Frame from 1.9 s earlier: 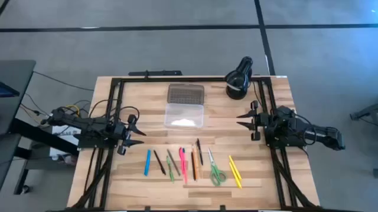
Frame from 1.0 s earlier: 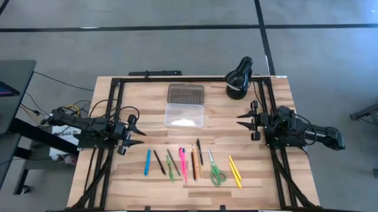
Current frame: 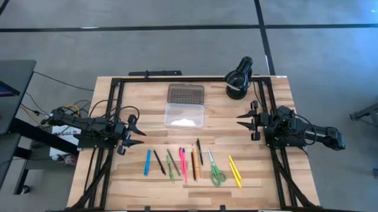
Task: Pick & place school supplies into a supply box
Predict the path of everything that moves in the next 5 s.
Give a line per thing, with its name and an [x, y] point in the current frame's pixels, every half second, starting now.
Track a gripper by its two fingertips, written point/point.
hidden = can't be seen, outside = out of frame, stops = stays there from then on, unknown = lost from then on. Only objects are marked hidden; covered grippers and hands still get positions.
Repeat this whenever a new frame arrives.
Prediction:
robot's left gripper: [146, 136]/[144, 142] [146, 126]/[144, 130] [146, 120]/[145, 123] [147, 121]/[146, 124] [147, 119]/[146, 122] [144, 115]/[143, 118] [131, 106]/[129, 110] [128, 106]/[126, 113] [154, 120]/[153, 126] [152, 125]/[152, 131] [152, 120]/[153, 126]
robot's right gripper: [236, 122]/[236, 118] [236, 122]/[236, 118] [239, 119]/[238, 116] [257, 111]/[254, 108] [258, 110]/[254, 108] [263, 102]/[260, 99] [253, 101]/[250, 97] [236, 98]/[234, 95] [213, 115]/[213, 112] [225, 137]/[227, 134] [234, 161]/[238, 160]

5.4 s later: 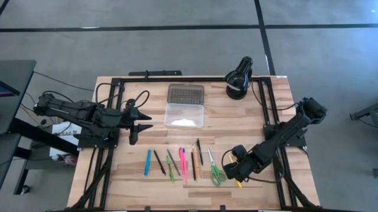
yellow marker: [235, 175] [235, 175] [235, 175] [235, 175] [235, 175] [232, 180] [230, 183] stops

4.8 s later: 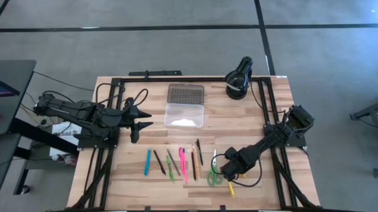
yellow pen: [236, 168] [234, 166] [233, 165] [233, 165] hidden hidden hidden [197, 112] [188, 108] [188, 108] [189, 112]
robot's right gripper: [237, 167]/[237, 166] [236, 165]/[236, 165] [234, 163]/[235, 163] [233, 162]/[233, 161] [232, 162]/[233, 162] [229, 156]/[229, 155] [211, 135]/[211, 134] [194, 113]/[195, 112] [187, 114]/[187, 113] stops

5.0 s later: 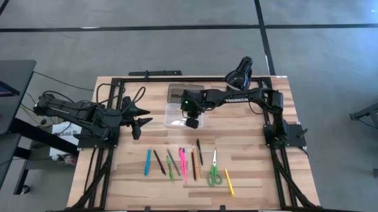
robot's left gripper: [151, 113]/[153, 118] [151, 113]/[153, 118] [151, 113]/[153, 118] [151, 112]/[153, 118] [151, 112]/[153, 118] [151, 112]/[153, 118] [151, 112]/[153, 118] [151, 112]/[153, 118] [151, 116]/[153, 121] [152, 123]/[154, 127] [157, 137]/[159, 142]
robot's right gripper: [188, 115]/[189, 114] [189, 115]/[189, 114] [188, 116]/[189, 114] [188, 116]/[189, 114] [188, 116]/[189, 113] [188, 117]/[190, 111] [187, 118]/[189, 113] [186, 119]/[188, 113] [185, 118]/[186, 112] [184, 122]/[185, 116] [188, 122]/[188, 116]

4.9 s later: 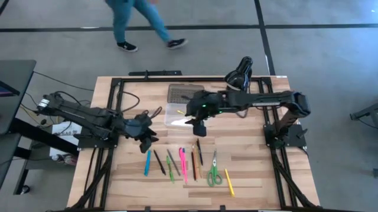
robot's left gripper: [157, 135]/[158, 140] [151, 147]/[154, 151] [144, 157]/[149, 159] [145, 160]/[150, 162] [144, 157]/[149, 159] [144, 158]/[149, 160] [145, 157]/[150, 159] [145, 158]/[150, 160] [146, 161]/[151, 164] [145, 162]/[148, 163] [146, 160]/[148, 160]
robot's right gripper: [186, 123]/[186, 117] [205, 126]/[205, 120] [218, 127]/[219, 121] [221, 131]/[222, 125] stops

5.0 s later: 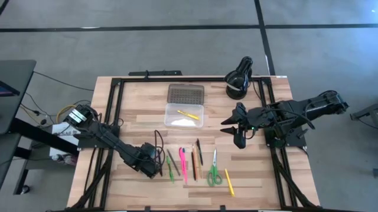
blue marker: hidden hidden hidden [168, 122] [173, 115] [178, 110] [183, 112] [182, 119] stops
robot's left gripper: [146, 160]/[148, 160] [146, 157]/[148, 158] [150, 142]/[151, 143] [169, 121]/[169, 122] [176, 109]/[176, 111] [179, 108]/[179, 110] [186, 112]/[186, 114] [184, 112]/[184, 116] [185, 115]/[185, 119] [179, 115]/[177, 120] [165, 107]/[165, 113]
robot's right gripper: [221, 131]/[221, 125] [221, 131]/[221, 125] [221, 131]/[221, 125] [220, 130]/[221, 125] [220, 129]/[221, 124] [219, 127]/[220, 122] [219, 127]/[221, 122] [221, 131]/[222, 126] [224, 146]/[227, 143] [225, 169]/[229, 166] [226, 184]/[231, 182]

